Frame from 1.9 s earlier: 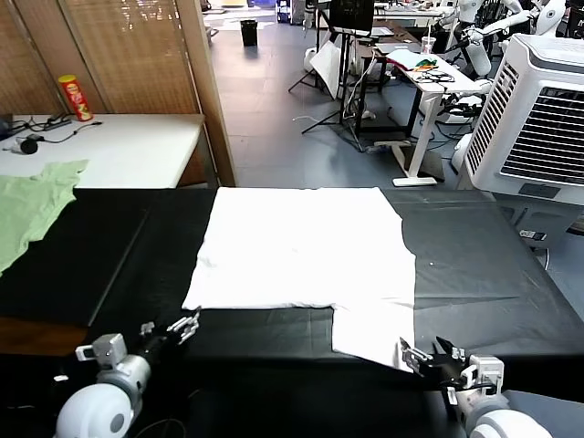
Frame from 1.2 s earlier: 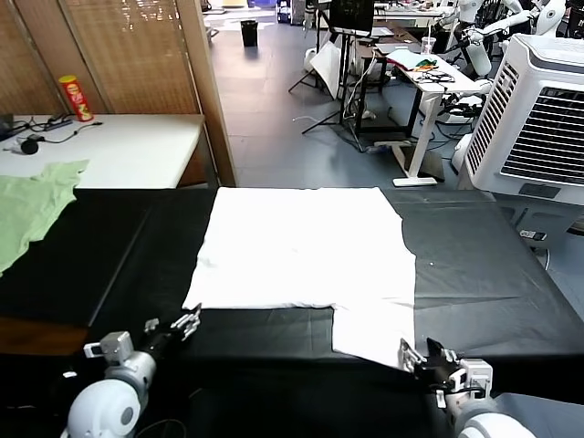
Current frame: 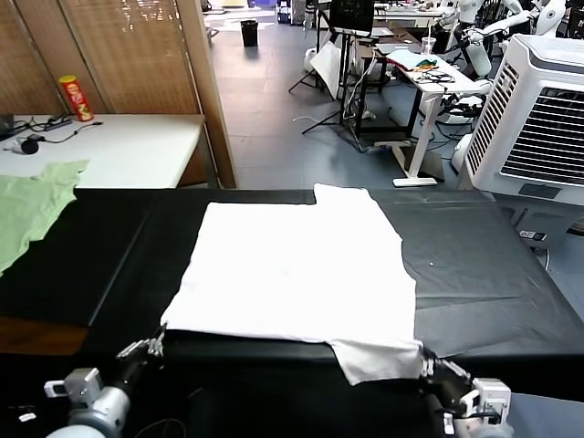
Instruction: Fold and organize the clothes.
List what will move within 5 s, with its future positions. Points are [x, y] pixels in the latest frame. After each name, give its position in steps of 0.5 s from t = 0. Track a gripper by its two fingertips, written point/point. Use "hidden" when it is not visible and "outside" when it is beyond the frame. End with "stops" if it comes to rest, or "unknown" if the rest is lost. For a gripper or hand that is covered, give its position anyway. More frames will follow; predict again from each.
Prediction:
white T-shirt with logo: [302, 276] [305, 256] [300, 247] [299, 246] [298, 245] [298, 245] [297, 248] [290, 266] [284, 275] [278, 283] [278, 283]
robot's left gripper: [168, 319]/[171, 318] [174, 275]/[177, 274] [177, 257]/[179, 257] [171, 257]/[184, 256] [158, 275]/[191, 272] [169, 291]/[192, 288] [174, 295]/[176, 295] [155, 317]/[158, 317] [133, 341]/[140, 340] [112, 323]/[153, 320] [142, 243]/[176, 241]
robot's right gripper: [415, 323]/[412, 322] [407, 267]/[404, 267] [383, 247]/[380, 247] [398, 253]/[375, 255] [411, 283]/[380, 287] [391, 293]/[388, 293] [402, 300]/[399, 300] [402, 330]/[399, 330] [412, 342]/[384, 346] [418, 292]/[381, 298] [405, 221]/[373, 224]

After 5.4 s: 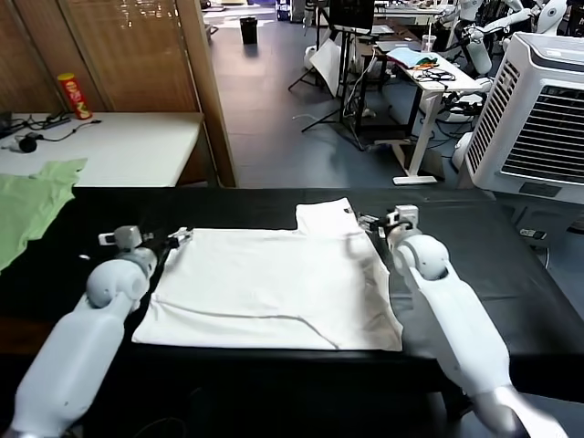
white T-shirt with logo: [278, 283] [278, 283] [278, 283] [277, 282] [273, 284] [271, 295] [270, 305] stops
robot's left gripper: [167, 231]/[196, 229] [174, 230]/[202, 228] [185, 234]/[189, 234] [183, 227]/[185, 227] [168, 231]/[171, 231] [157, 260]/[160, 260] [152, 287]/[155, 287] [152, 305]/[158, 306] [131, 291]/[167, 292] [146, 276]/[178, 272] [157, 277]/[166, 276]
robot's right gripper: [379, 213]/[352, 215] [368, 220]/[342, 221] [352, 223]/[348, 223] [354, 211]/[352, 211] [369, 221]/[367, 221] [376, 251]/[374, 251] [372, 288]/[370, 288] [377, 299]/[363, 303] [404, 267]/[370, 272] [398, 261]/[369, 261] [377, 264]/[362, 264]

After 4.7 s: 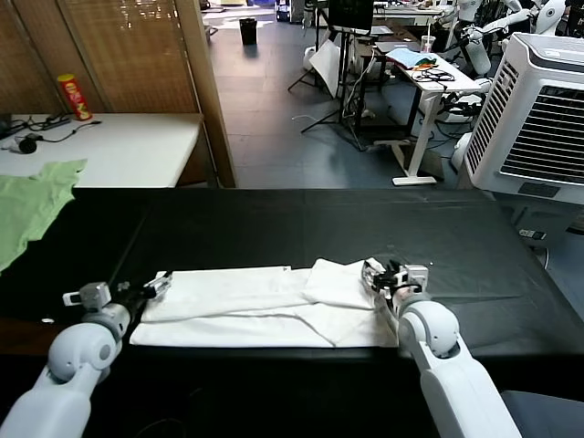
white T-shirt with logo: [269, 307] [269, 307] [269, 307] [269, 308] [269, 308] [270, 308] [266, 308] [223, 303] [204, 301] [224, 301] [237, 302]
robot's left gripper: [145, 277]/[175, 273] [160, 276]/[163, 276] [157, 273]/[160, 273] [136, 263]/[159, 261] [136, 296]/[168, 289] [147, 307]/[177, 302] [162, 306]/[168, 306] [121, 286]/[125, 287] [88, 272]/[92, 273] [200, 274]/[203, 273] [267, 281]/[271, 280]
robot's right gripper: [388, 262]/[363, 262] [370, 266]/[367, 266] [375, 268]/[372, 268] [397, 265]/[367, 265] [414, 264]/[380, 264] [416, 261]/[381, 261] [413, 261]/[378, 261] [412, 260]/[377, 260] [411, 265]/[376, 265] [417, 273]/[381, 272] [416, 277]/[380, 275]

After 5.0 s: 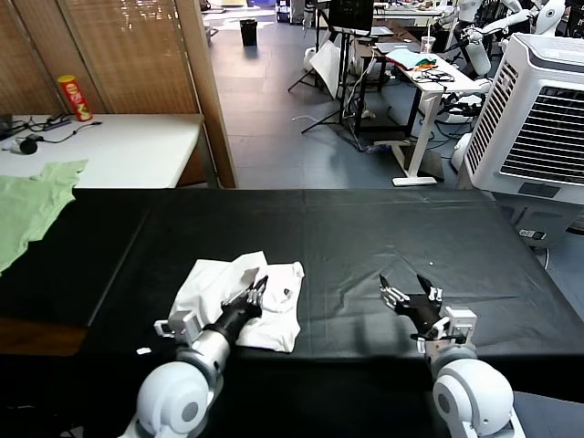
white T-shirt with logo: [237, 302] [241, 304] [241, 304] [241, 305] [241, 305] [242, 305] [242, 305] [242, 305] [241, 305] [186, 293] [111, 272]
robot's left gripper: [267, 281]/[271, 280] [278, 285]/[281, 285] [289, 300]/[319, 298] [225, 276]/[261, 278] [215, 283]/[251, 284] [209, 281]/[245, 282] [185, 277]/[214, 271] [181, 295]/[204, 283] [194, 292]/[197, 290] [149, 274]/[152, 274] [68, 224]/[72, 226]
robot's right gripper: [416, 277]/[380, 275] [414, 278]/[379, 276] [391, 274]/[357, 277] [320, 274]/[289, 290] [293, 276]/[266, 295] [327, 254]/[297, 267] [363, 259]/[330, 269] [363, 265]/[329, 274] [363, 267]/[328, 276] [368, 270]/[334, 278] [365, 275]/[331, 283]

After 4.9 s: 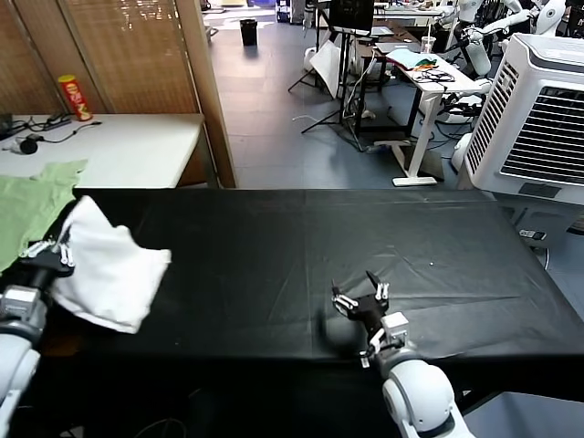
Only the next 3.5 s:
white T-shirt with logo: [108, 269] [126, 285] [150, 291] [164, 295] [176, 293] [235, 287] [258, 284] [258, 284]
robot's left gripper: [78, 236]/[83, 237] [144, 246]/[149, 247] [241, 277]/[267, 287] [214, 261]/[252, 273] [184, 251]/[225, 261] [163, 254]/[204, 262] [160, 269]/[201, 274] [154, 284]/[194, 284]
robot's right gripper: [366, 272]/[332, 281] [362, 283]/[328, 291] [339, 292]/[307, 298] [267, 289]/[237, 296] [233, 292]/[217, 297] [286, 276]/[283, 277] [344, 270]/[320, 277] [403, 293]/[365, 298]

